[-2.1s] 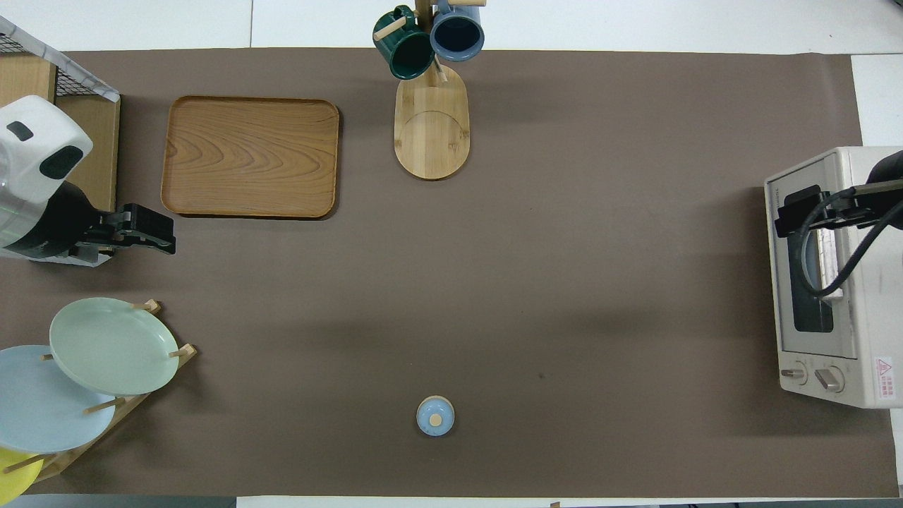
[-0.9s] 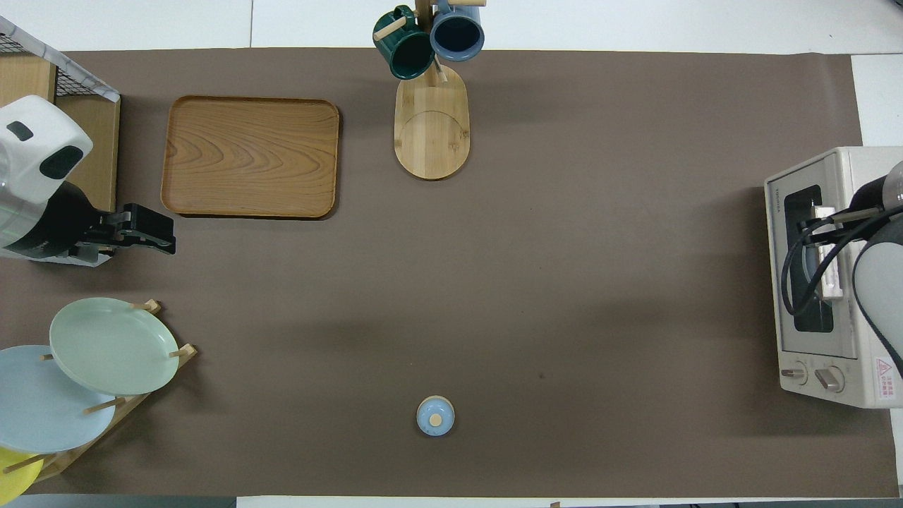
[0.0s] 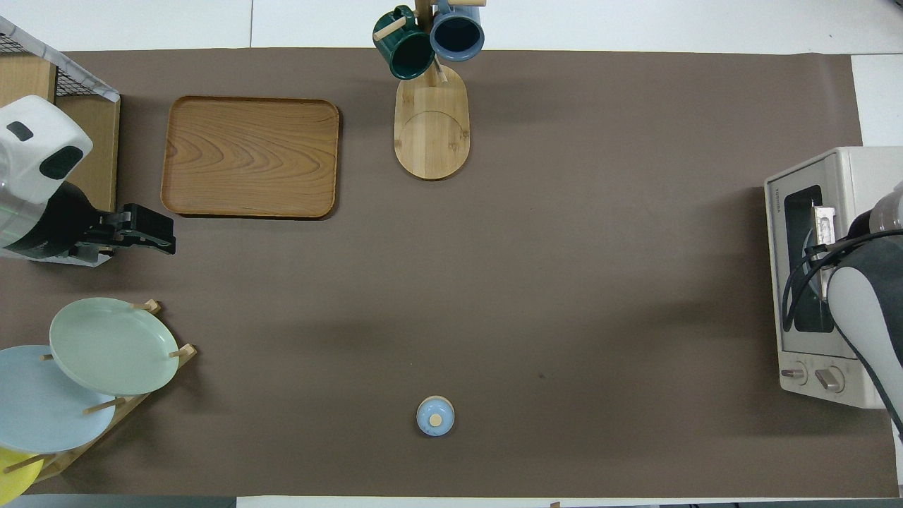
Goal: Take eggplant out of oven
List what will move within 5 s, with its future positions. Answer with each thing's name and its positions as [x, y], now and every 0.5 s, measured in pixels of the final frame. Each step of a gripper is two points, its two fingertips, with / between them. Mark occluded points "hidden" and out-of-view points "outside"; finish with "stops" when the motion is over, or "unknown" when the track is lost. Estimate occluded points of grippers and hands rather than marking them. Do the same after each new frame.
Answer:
light blue plate: hidden hidden hidden hidden hidden hidden [796, 255] [789, 255] hidden [541, 270] [446, 286]
oven door with glass window: [811, 258] [797, 258] [745, 262] [735, 264] stops
robot's right gripper: [828, 260]/[827, 260] [798, 260]/[798, 260] [701, 257]/[701, 257] [678, 258]/[677, 258] [680, 251]/[679, 251] [725, 247]/[699, 252] [754, 260]/[728, 264] [741, 272]/[739, 273] [625, 267]/[624, 268] [468, 278]/[467, 279] [395, 295]/[394, 295]

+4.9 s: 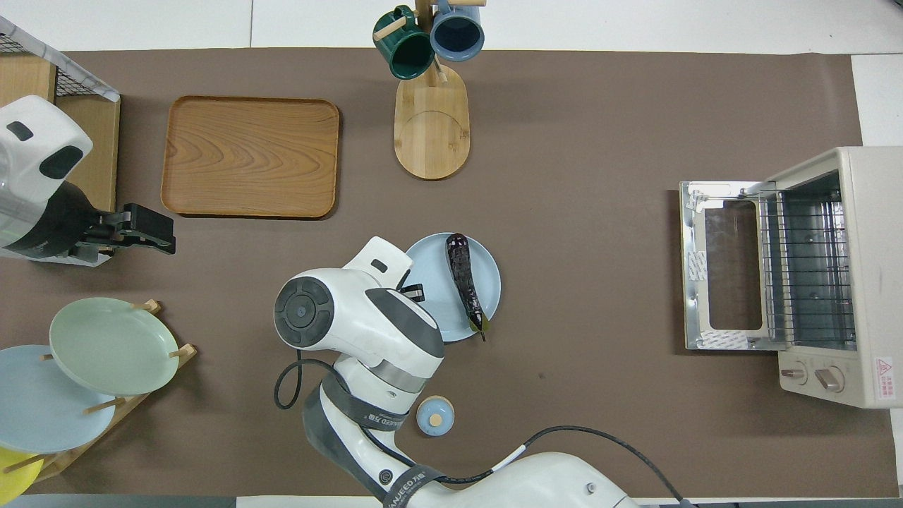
dark purple eggplant: [466, 282] [437, 283] [432, 286] [433, 286] [432, 288] [433, 288] [433, 288] [428, 282] [400, 258] [296, 189] [249, 156]
oven door with glass window: [731, 265] [731, 265] [731, 265] [731, 265] [732, 265] [750, 263] [791, 259] [811, 258] stops
robot's left gripper: [165, 243]/[92, 251] [165, 243]/[92, 251] [168, 243]/[95, 251] [211, 235]/[140, 243] [345, 242]/[284, 254] [442, 262]/[390, 274] [457, 277]/[409, 288] [454, 286]/[422, 294] [414, 256]/[401, 261] [296, 185]/[282, 189] [259, 157]/[247, 160]
robot's right gripper: [399, 297]/[398, 298] [397, 283]/[373, 286] [509, 250]/[504, 252] [663, 258]/[663, 259] [675, 265]/[675, 265] [704, 247]/[703, 248] [802, 238]/[802, 238] [848, 233]/[843, 235] [859, 222]/[796, 232] [820, 214]/[747, 224] [826, 218]/[753, 226]

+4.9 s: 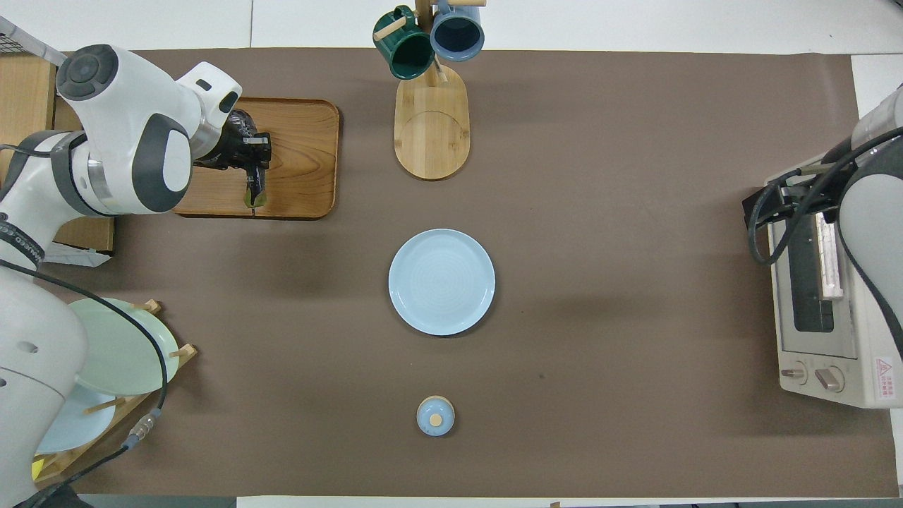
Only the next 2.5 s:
robot's left gripper: [261, 160]/[249, 163] [257, 148]/[243, 150] [252, 142]/[202, 147] [164, 160]/[96, 166] [155, 233]/[82, 238] [148, 243]/[73, 247]
robot's right gripper: [824, 215]/[751, 223] [826, 237]/[753, 245] [841, 232]/[766, 235] [868, 229]/[791, 228] stops

